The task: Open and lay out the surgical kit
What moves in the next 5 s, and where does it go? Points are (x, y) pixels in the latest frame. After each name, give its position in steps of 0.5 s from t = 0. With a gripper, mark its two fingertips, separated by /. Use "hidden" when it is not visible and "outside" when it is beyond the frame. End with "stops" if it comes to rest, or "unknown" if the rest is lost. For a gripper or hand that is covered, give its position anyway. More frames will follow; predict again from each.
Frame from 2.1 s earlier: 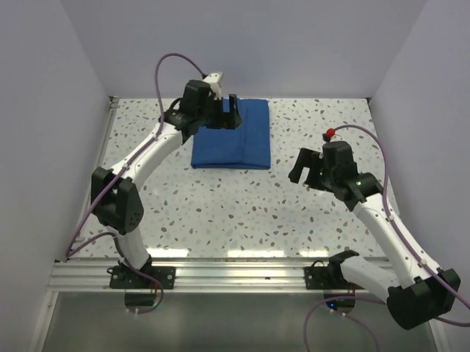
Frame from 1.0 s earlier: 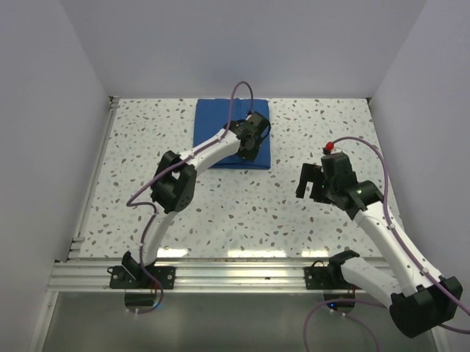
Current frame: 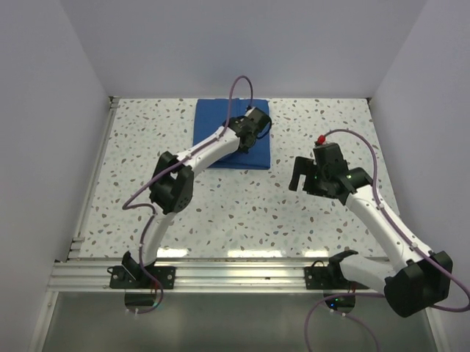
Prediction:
blue surgical drape: (231, 134) (219, 131) (208, 135) (208, 135) (208, 134) (214, 132) (237, 134) (245, 137) stops
robot's left gripper: (233, 147)/(233, 147) (164, 129)/(165, 129) (145, 163)/(168, 159) (150, 165)/(173, 161) (155, 170)/(178, 166) (155, 171)/(177, 167) (155, 169)/(175, 165) (152, 165)/(172, 161) (149, 179)/(170, 174) (150, 185)/(170, 180) (153, 184)/(173, 179)
robot's right gripper: (290, 186)/(315, 191) (268, 150)/(292, 155) (214, 138)/(238, 136) (204, 162)/(225, 156) (220, 155)/(222, 155) (242, 137)/(242, 137) (318, 134)/(325, 136) (324, 134)/(348, 141) (299, 112)/(319, 120) (296, 103)/(311, 111) (300, 114)/(300, 115)

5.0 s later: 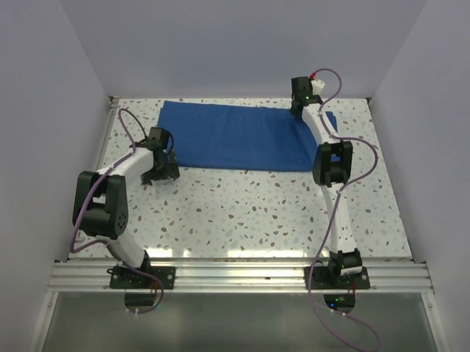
blue surgical drape: (245, 137) (245, 137) (250, 143) (242, 185) stops
steel tray with orange liner: hidden hidden (245, 135) (253, 147) stops
steel scalpel handle: hidden hidden (246, 129) (254, 142) stops
steel scalpel handle: hidden hidden (242, 128) (250, 141) stops
steel tweezers: hidden hidden (253, 131) (261, 144) stops
robot's left gripper: (153, 184)/(173, 179) (150, 154)/(171, 148) (143, 142)/(165, 133) (134, 157)/(154, 143) (140, 170)/(160, 157) (159, 174)/(178, 165) (166, 168)/(184, 160) (167, 164)/(186, 157) (169, 159)/(188, 152) (168, 122)/(186, 115) (164, 122)/(181, 116)
robot's right gripper: (300, 114)/(300, 115) (301, 108)/(302, 108) (286, 153)/(287, 153) (317, 219)/(344, 229) (314, 191)/(341, 202) (290, 210)/(311, 214) (289, 229)/(308, 230) (306, 229)/(306, 229) (305, 222)/(331, 235) (305, 194)/(332, 208) (308, 191)/(335, 206)

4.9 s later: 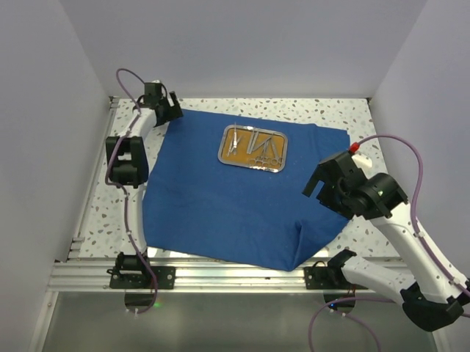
blue surgical drape: (241, 188) (241, 188) (239, 186) (221, 179) (217, 175) (217, 175) (219, 176) stops
steel tray with orange liner: (253, 147) (253, 147) (248, 146) (227, 139) (220, 136) stops
steel scalpel handle: (254, 142) (254, 142) (250, 140) (228, 132) (220, 130) stops
steel scalpel handle: (250, 141) (250, 141) (246, 139) (224, 131) (216, 129) stops
steel tweezers: (261, 144) (261, 144) (257, 142) (235, 134) (227, 131) stops
robot's left gripper: (165, 123)/(182, 116) (174, 122)/(189, 119) (182, 121)/(182, 121) (148, 123)/(148, 123) (144, 124)/(144, 124) (144, 124)/(144, 124) (144, 124)/(144, 124) (144, 124)/(144, 124) (144, 120)/(162, 111) (185, 113)/(205, 110) (207, 115)/(225, 114)
robot's right gripper: (307, 191)/(334, 206) (308, 192)/(335, 207) (309, 196)/(336, 210) (288, 198)/(316, 203) (265, 189)/(289, 190) (288, 203)/(288, 203) (305, 200)/(332, 212) (310, 196)/(335, 208) (270, 159)/(298, 162) (264, 152)/(290, 153) (268, 164)/(295, 163)

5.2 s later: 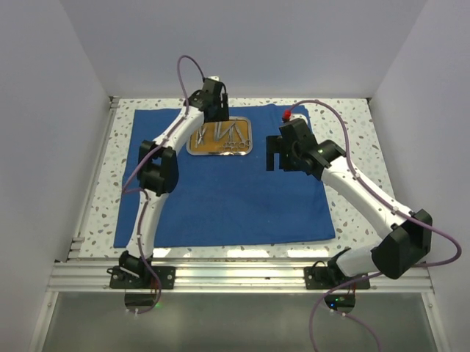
robot's left gripper: (208, 120)/(224, 119) (212, 126)/(223, 125) (213, 126)/(217, 126) (215, 124)/(216, 124) (214, 124)/(217, 123) (215, 125)/(215, 125) (214, 125)/(214, 125) (211, 115)/(222, 114) (213, 123)/(221, 122) (216, 128)/(222, 128) (218, 128)/(218, 128)
robot's right gripper: (270, 164)/(297, 163) (271, 166)/(297, 164) (271, 169)/(298, 166) (272, 171)/(298, 167) (272, 171)/(299, 168) (272, 171)/(299, 168) (273, 172)/(299, 169) (273, 173)/(300, 170) (274, 176)/(300, 173) stops

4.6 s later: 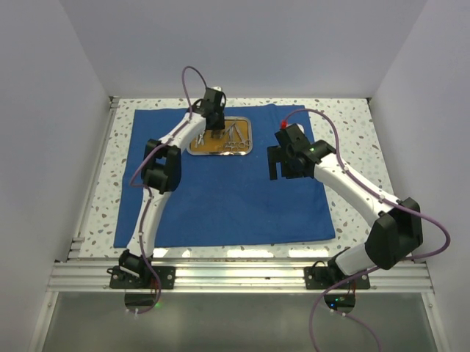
steel scalpel handle: (220, 128) (217, 128) (217, 128) (197, 134) (172, 190) (173, 201) (176, 205) stops
robot's left gripper: (216, 128)/(222, 128) (218, 128)/(218, 128) (218, 127)/(218, 127) (198, 124)/(198, 124) (171, 188)/(171, 188) (156, 201)/(180, 197) (184, 142)/(203, 143) (219, 118)/(234, 120) (225, 121)/(239, 123) (223, 123)/(232, 125) (227, 126)/(231, 127)
robot's right gripper: (275, 176)/(302, 173) (277, 175)/(304, 173) (278, 175)/(304, 173) (277, 172)/(303, 170) (274, 179)/(300, 179) (274, 184)/(300, 184) (279, 184)/(305, 184) (290, 186)/(317, 187) (291, 188)/(319, 190) (291, 190)/(319, 193) (291, 193)/(318, 195)

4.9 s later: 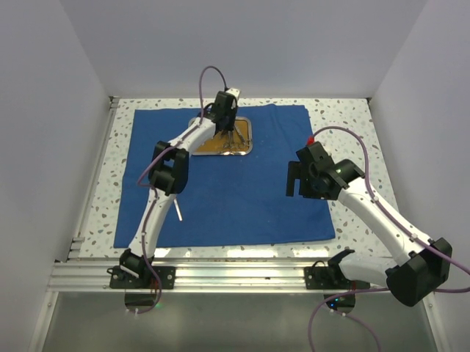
steel tweezers: (227, 131) (227, 132) (225, 133) (220, 135) (216, 138) hidden (214, 139) stops
robot's left gripper: (226, 125)/(231, 126) (230, 126)/(230, 126) (227, 127)/(227, 127) (225, 118)/(225, 119) (192, 159)/(192, 159) (197, 170)/(199, 170) (213, 135)/(220, 136) (209, 135)/(215, 136) (213, 140)/(217, 141) (215, 144)/(215, 144) (217, 142)/(217, 142)
robot's right gripper: (291, 193)/(318, 195) (291, 194)/(318, 196) (291, 194)/(318, 196) (290, 193)/(318, 195) (281, 187)/(307, 188) (279, 188)/(304, 189) (291, 194)/(318, 195) (290, 194)/(317, 196) stops

